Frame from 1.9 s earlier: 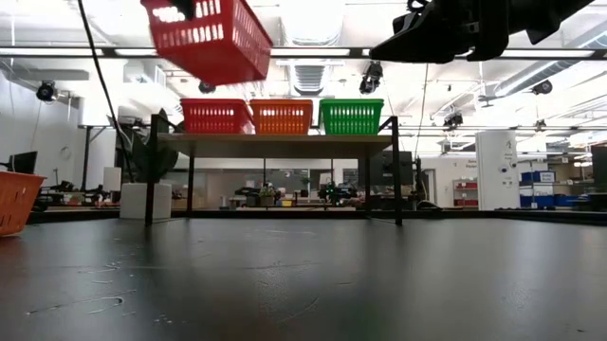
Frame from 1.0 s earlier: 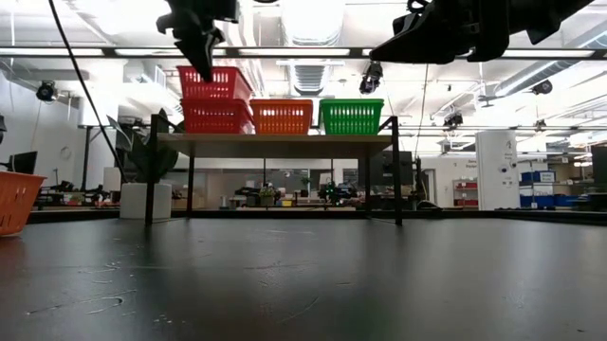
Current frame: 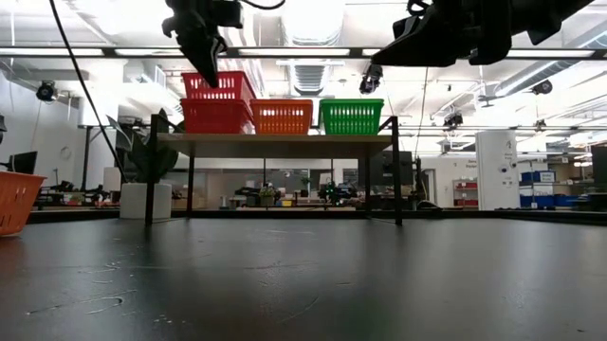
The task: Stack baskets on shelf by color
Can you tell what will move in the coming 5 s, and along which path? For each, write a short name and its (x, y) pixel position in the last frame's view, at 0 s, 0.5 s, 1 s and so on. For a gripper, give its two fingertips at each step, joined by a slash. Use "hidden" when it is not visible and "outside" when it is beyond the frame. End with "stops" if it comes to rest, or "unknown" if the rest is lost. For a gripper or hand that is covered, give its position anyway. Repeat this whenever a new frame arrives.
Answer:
red plastic basket: (219, 92) (218, 99) (217, 106) (217, 112) stops
left gripper: (214, 88)/(218, 85) (215, 94)/(219, 91) (215, 92)/(219, 90) (216, 81)/(222, 80) (226, 56)/(230, 54) outside outside outside outside outside outside
right gripper: (371, 63)/(370, 57) (371, 63)/(370, 57) (371, 63)/(370, 57) (371, 64)/(370, 57) (376, 56)/(374, 48) (381, 43)/(379, 34) outside outside outside outside outside

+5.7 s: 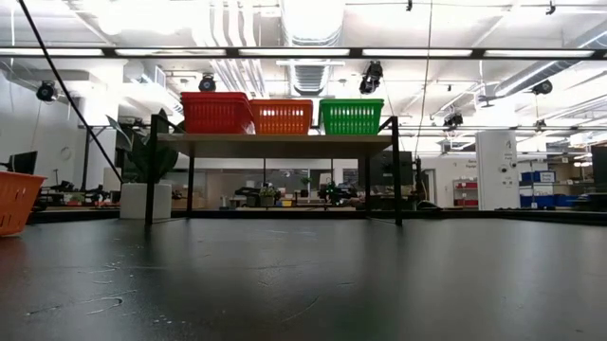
green plastic basket: hidden hidden (567, 116) (448, 30) (398, 28) (356, 37) (349, 77) (346, 92) (345, 100) (346, 109) (346, 113)
right gripper: outside outside outside (438, 31)/(433, 27) (384, 25)/(380, 22) (340, 33)/(337, 30) (338, 81)/(336, 78) (337, 99)/(333, 96) (337, 92)/(334, 89) (339, 72)/(335, 69) outside

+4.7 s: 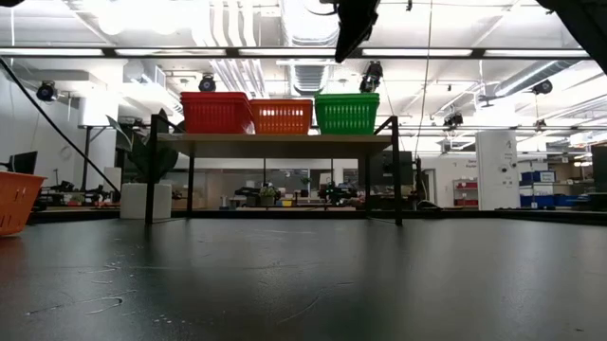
orange plastic basket: (9, 203) (9, 203) (9, 203) (9, 203) (9, 203) (11, 203) (15, 203) (55, 142) (295, 8) (287, 57) (283, 90)
left gripper: outside outside outside outside (9, 147)/(26, 149) (3, 162)/(20, 163) (6, 182)/(13, 181) (51, 73)/(58, 71) outside outside (275, 75)/(279, 72)
right gripper: (340, 63)/(336, 61) outside outside outside (389, 17)/(387, 9) (391, 27)/(388, 18) (395, 33)/(391, 25) (397, 40)/(395, 31) (397, 40)/(395, 31) (400, 43)/(397, 35) (401, 45)/(398, 37)

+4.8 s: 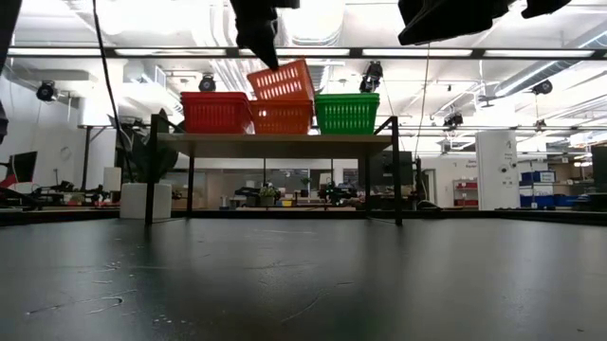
orange plastic basket: (283, 86) (283, 95) (284, 111) stops
left gripper: (274, 71)/(278, 68) (277, 81)/(281, 78) (279, 81)/(284, 79) (267, 57)/(271, 52) (256, 33)/(259, 25) (248, 32)/(251, 22) (244, 34)/(246, 22) (242, 37)/(244, 25) (274, 42)/(279, 35) (277, 86)/(281, 82) (272, 97)/(277, 94)
right gripper: (401, 45)/(398, 37) (401, 45)/(398, 37) (401, 45)/(398, 37) (381, 58)/(378, 51) (362, 70)/(358, 64) (369, 94)/(365, 89) (378, 107)/(374, 102) (368, 84)/(364, 80) (383, 83)/(379, 78) (396, 102)/(392, 98) (398, 107)/(393, 103)

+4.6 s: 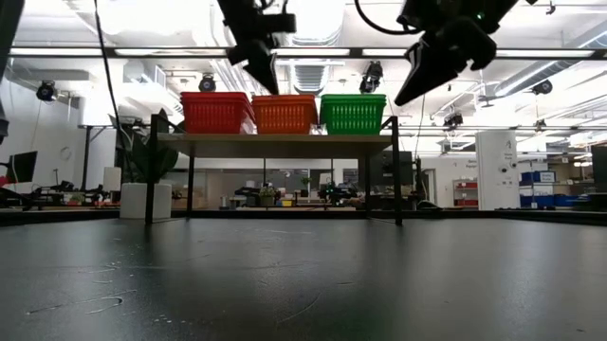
left gripper: (275, 97)/(279, 94) (272, 97)/(277, 94) (267, 88)/(273, 85) (263, 93)/(268, 90) (260, 102)/(265, 98) (241, 95)/(246, 91) (212, 80)/(216, 76) (183, 65)/(186, 61) (156, 57)/(159, 52) (145, 61)/(147, 55) (139, 58)/(142, 51)
right gripper: (398, 106)/(394, 102) (398, 107)/(393, 103) (397, 108)/(393, 103) (397, 108)/(393, 103) (397, 109)/(393, 104) (395, 110)/(391, 105) (392, 112)/(389, 107) (388, 114)/(386, 109) (413, 109)/(411, 104) (447, 100)/(445, 94) (469, 82)/(467, 76)

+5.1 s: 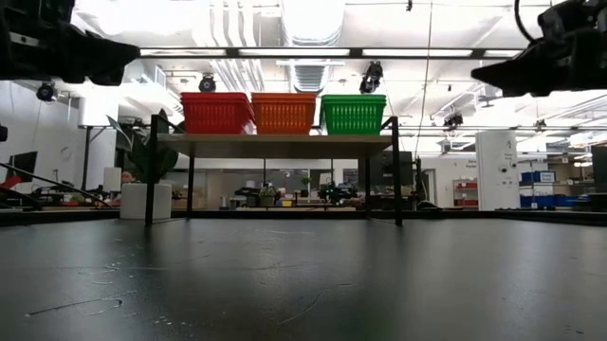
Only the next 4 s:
left gripper: (138, 56)/(140, 48) (141, 67)/(144, 61) stops

